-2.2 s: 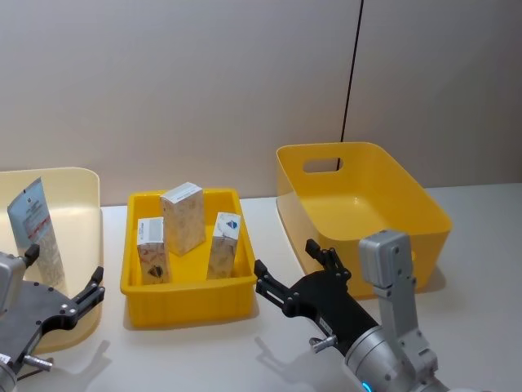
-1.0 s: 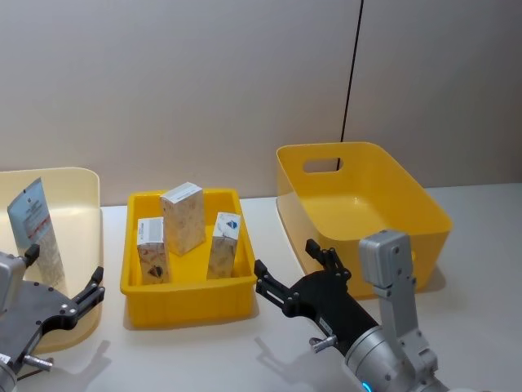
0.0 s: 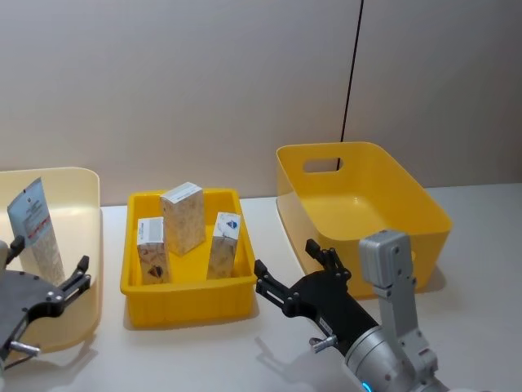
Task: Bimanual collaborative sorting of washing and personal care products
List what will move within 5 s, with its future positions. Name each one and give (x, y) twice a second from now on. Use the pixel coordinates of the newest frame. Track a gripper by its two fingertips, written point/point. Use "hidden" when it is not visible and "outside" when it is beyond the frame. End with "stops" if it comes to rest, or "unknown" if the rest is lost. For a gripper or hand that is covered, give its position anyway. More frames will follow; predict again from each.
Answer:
blue and white cleanser tube: (38, 242) (38, 242) (38, 242) (38, 242) (38, 242) (36, 232) (34, 223) (33, 212) (45, 203) (79, 218) (101, 228)
robot's left gripper: (17, 235)/(80, 255) outside/(53, 239) outside/(43, 232) outside/(50, 225) (3, 211)/(52, 216) (18, 210)/(41, 212) (23, 206)/(34, 207) (12, 177)/(24, 179) (24, 165)/(35, 169) (75, 186)/(84, 192) (113, 199)/(122, 206)

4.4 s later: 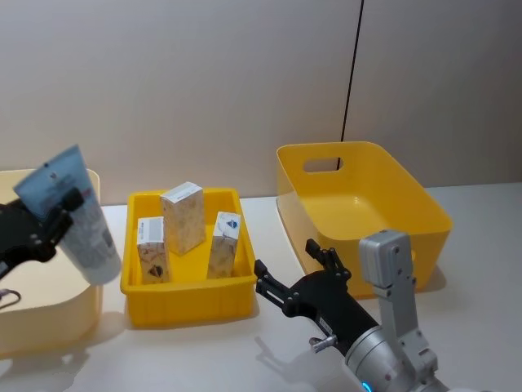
blue and white cleanser tube: (74, 216) (96, 226) (119, 235) (132, 241) (133, 242) (134, 242) (134, 242) (135, 243) (135, 240) (151, 220) (199, 184)
robot's left gripper: (63, 180)/(72, 185) (108, 198)/(117, 205) (123, 203)/(132, 210) (128, 205)/(136, 212) (129, 205)/(137, 212) (129, 205)/(138, 212) (129, 205)/(137, 213) (129, 203)/(140, 213) (122, 194)/(151, 220) (116, 191)/(155, 226) (116, 191)/(155, 226)
robot's right gripper: (257, 266)/(307, 244) (257, 266)/(307, 244) (246, 266)/(295, 243) (188, 271)/(236, 240) (132, 279)/(180, 240) (117, 281)/(166, 240) (120, 272)/(156, 243) (122, 271)/(153, 245) (124, 269)/(150, 247) (137, 245)/(160, 228) (178, 200)/(201, 187)

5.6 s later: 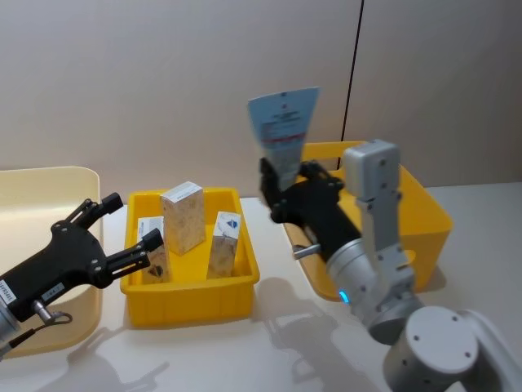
blue and white cleanser tube: (284, 148) (370, 140) (438, 145) (452, 155) (441, 156) (420, 166) (401, 185) (393, 208) (394, 225) stops
robot's right gripper: (265, 164)/(288, 156) (348, 151)/(373, 146) (420, 156)/(446, 153) (437, 170)/(463, 167) (426, 168)/(451, 165) (406, 177)/(430, 174) (385, 195)/(411, 191) (368, 202)/(416, 195) (364, 204)/(415, 197) (364, 204)/(415, 198) (369, 192)/(421, 187)

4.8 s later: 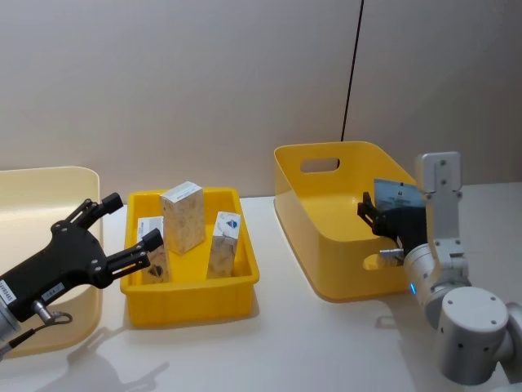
blue and white cleanser tube: (396, 225) (397, 225) (397, 225) (397, 224) (401, 223) (405, 223) stops
robot's left gripper: (116, 191)/(155, 226) (116, 191)/(155, 226) (116, 191)/(155, 226) (116, 191)/(155, 226) (116, 191)/(155, 226) (116, 191)/(155, 226) (109, 202)/(152, 234) (93, 218)/(142, 246) (71, 231)/(125, 256) (43, 241)/(103, 264) (32, 244)/(95, 266)
robot's right gripper: (367, 198)/(419, 192) (370, 186)/(423, 182) (371, 177)/(423, 175) (372, 167)/(425, 166) (377, 152)/(432, 152) (375, 141)/(431, 140) (333, 171)/(387, 163) (272, 241)/(323, 223) (257, 266)/(307, 244) (257, 266)/(307, 244) (252, 262)/(302, 240)

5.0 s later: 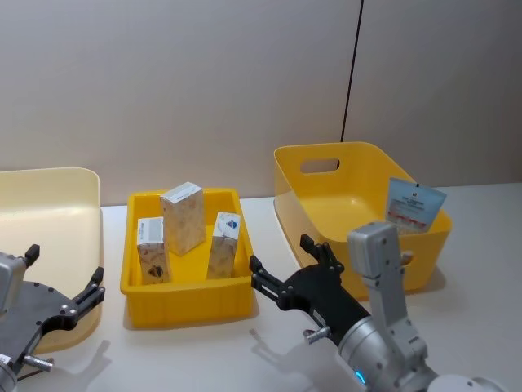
patterned soap box with blue logo: (223, 247) (223, 247) (223, 247) (223, 247) (223, 247) (223, 247) (223, 247) (223, 247) (224, 248) (225, 247) (226, 234)
robot's right gripper: (252, 262)/(302, 240) (239, 252)/(286, 230) (216, 251)/(264, 231) (205, 248)/(255, 230) (205, 247)/(256, 232) (205, 240)/(256, 225) (203, 232)/(253, 218) (204, 233)/(254, 220) (211, 232)/(246, 223) (218, 231)/(240, 226) (218, 216)/(240, 210)

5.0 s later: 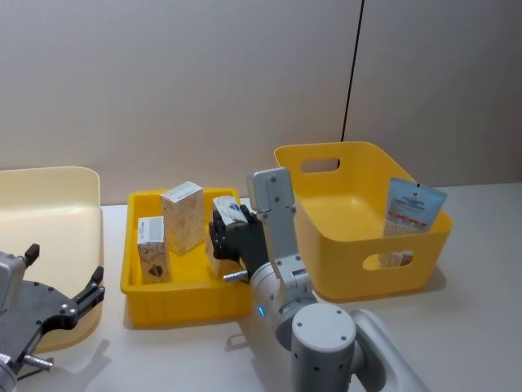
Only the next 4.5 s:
patterned soap box with blue logo: (226, 234) (227, 194) (283, 173) (339, 152) (367, 162) (356, 185) (349, 207) (344, 237) hidden (341, 247)
robot's right gripper: (218, 216)/(240, 210) (218, 176)/(242, 170) (259, 135)/(284, 129) (332, 130)/(358, 125) (360, 145)/(386, 141) (348, 166)/(373, 161) (340, 189)/(364, 184) (330, 200)/(373, 190) (324, 200)/(378, 189) (305, 179)/(360, 165)

